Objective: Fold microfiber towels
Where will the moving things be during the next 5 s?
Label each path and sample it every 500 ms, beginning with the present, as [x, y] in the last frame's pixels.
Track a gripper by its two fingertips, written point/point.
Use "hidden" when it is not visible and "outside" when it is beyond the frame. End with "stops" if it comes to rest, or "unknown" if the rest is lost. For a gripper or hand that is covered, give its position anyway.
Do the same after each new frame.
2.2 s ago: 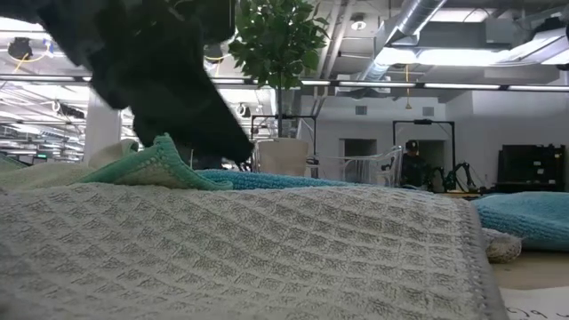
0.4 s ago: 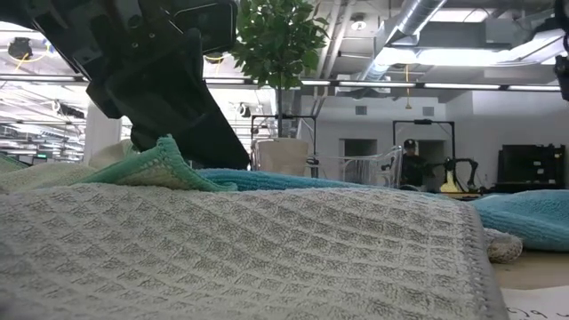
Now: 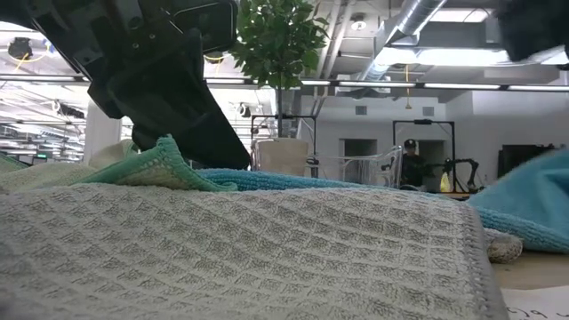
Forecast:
blue microfiber towel: [378, 189] [374, 183] [368, 180] [358, 178] [353, 178] [352, 179] [352, 179] [351, 180] stops
robot's right gripper: outside [459, 110]/[459, 112] [397, 128]/[397, 130] [362, 131]/[364, 134] [347, 122]/[353, 134] [377, 40]/[384, 63] [426, 151]/[447, 173] [424, 173]/[441, 191] [399, 154]/[400, 155] [426, 156]/[445, 173] [396, 171]/[419, 193]

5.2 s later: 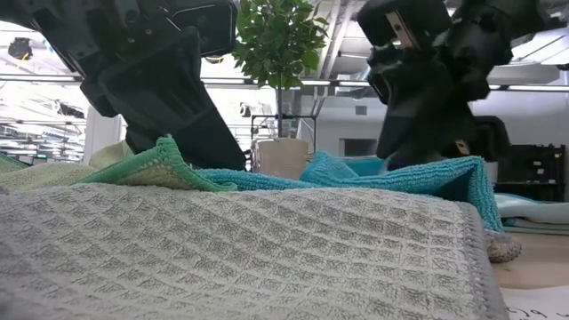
robot's left gripper: [240, 161]/[241, 158] [250, 147]/[251, 143] [339, 71]/[340, 66] [364, 165]/[364, 165] [343, 189]/[343, 189] stops
robot's right gripper: [380, 157]/[392, 172] [321, 105]/[328, 118] [435, 96]/[438, 112] [474, 140]/[477, 153] [502, 166]/[505, 178] [458, 145]/[460, 157] [516, 166]/[515, 177] outside [483, 194]/[494, 214] [471, 226]/[484, 237] [564, 248]/[565, 249]

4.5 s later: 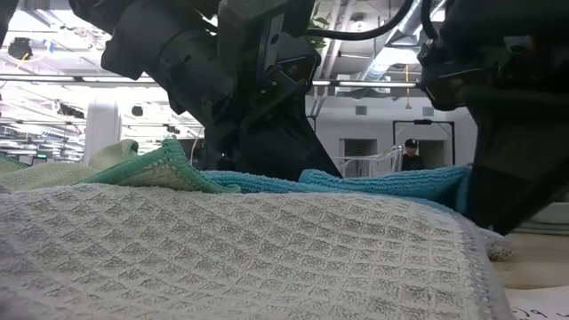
robot's left gripper: [344, 188]/[344, 188] [343, 188]/[343, 188] [343, 188]/[343, 188] [343, 188]/[343, 188] [344, 188]/[344, 188] [386, 85]/[386, 85] [377, 192]/[377, 192] [367, 208]/[367, 208] [367, 209]/[367, 209] [336, 113]/[336, 113] [197, 142]/[197, 142]
robot's right gripper: [471, 226]/[484, 237] [564, 248]/[565, 249] [484, 221]/[503, 234] [491, 228]/[506, 235] outside [496, 113]/[502, 128] [528, 218]/[532, 224] [523, 124]/[524, 139] [449, 219]/[456, 226] [460, 194]/[461, 203] [351, 146]/[358, 155]

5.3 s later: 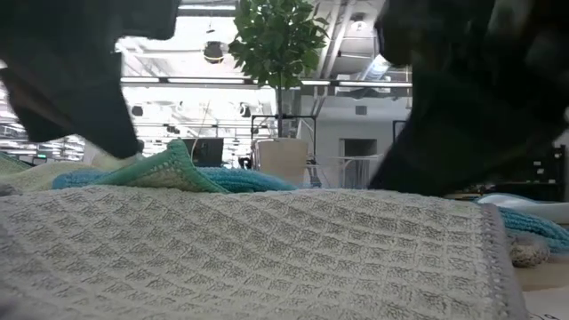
blue microfiber towel: [341, 195] [341, 195] [341, 195] [341, 195] [341, 195] [341, 195] [341, 194] [341, 194] [341, 195] [339, 192] [326, 185]
robot's left gripper: [141, 143]/[141, 143] [111, 171]/[116, 166] [38, 210]/[88, 162] [95, 194]/[140, 145] [77, 190]/[123, 141] [65, 203]/[113, 152] [85, 226]/[136, 168] [63, 228]/[122, 162] [74, 213]/[130, 155] [102, 199]/[141, 157] [121, 159]/[123, 158]
robot's right gripper: [361, 207]/[367, 212] [362, 231]/[368, 234] [362, 231]/[368, 234] [362, 230]/[367, 233] [361, 230]/[367, 233] [358, 229]/[364, 232] [353, 228]/[360, 231] [353, 228]/[360, 231] [354, 228]/[360, 231] [354, 228]/[360, 231] [353, 220]/[359, 224]

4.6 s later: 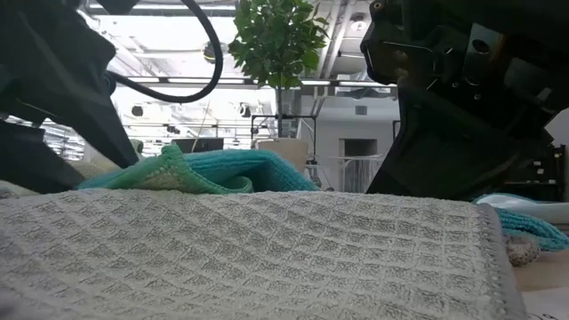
blue microfiber towel: [338, 191] [324, 183] [311, 173] [313, 164] [325, 160] [331, 155] [334, 154] [338, 157] [360, 156] [387, 167] [414, 179]
robot's left gripper: [109, 190]/[138, 159] [127, 145]/[128, 144] [137, 110]/[138, 110] [227, 78]/[227, 78] [290, 59]/[290, 59] [315, 40]/[315, 40] [320, 32]/[320, 32] [321, 37]/[321, 37] [366, 26]/[366, 26] [424, 94]/[424, 94] [449, 106]/[450, 106]
robot's right gripper: [354, 228]/[360, 231] [352, 205]/[358, 210] [347, 182]/[353, 190] [360, 213]/[365, 218] [420, 161]/[422, 169] [449, 202]/[450, 206] [420, 227]/[424, 228] [469, 166]/[470, 175] [487, 190]/[490, 193] outside outside

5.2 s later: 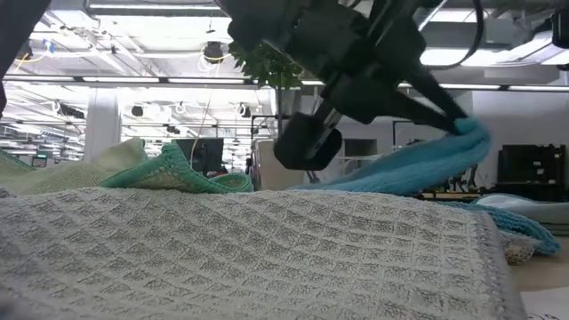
blue microfiber towel: [425, 184] [431, 188] [435, 192] [437, 197] [437, 199] [437, 199] [440, 203] [456, 204] [464, 204] stops
robot's left gripper: [470, 119]/[470, 119] [485, 134]/[485, 134] [482, 151]/[482, 151] [486, 153]/[494, 146] [477, 157]/[507, 127] [351, 42]/[362, 27] [358, 112]/[359, 111] [334, 137]/[334, 137] [304, 134]/[341, 92] [302, 142]/[352, 92] [304, 185]/[360, 137]
robot's right gripper: outside outside outside outside outside [474, 88]/[483, 106] [442, 204]/[450, 212] [479, 147]/[484, 164] outside [496, 198]/[525, 219] [489, 218]/[519, 237]

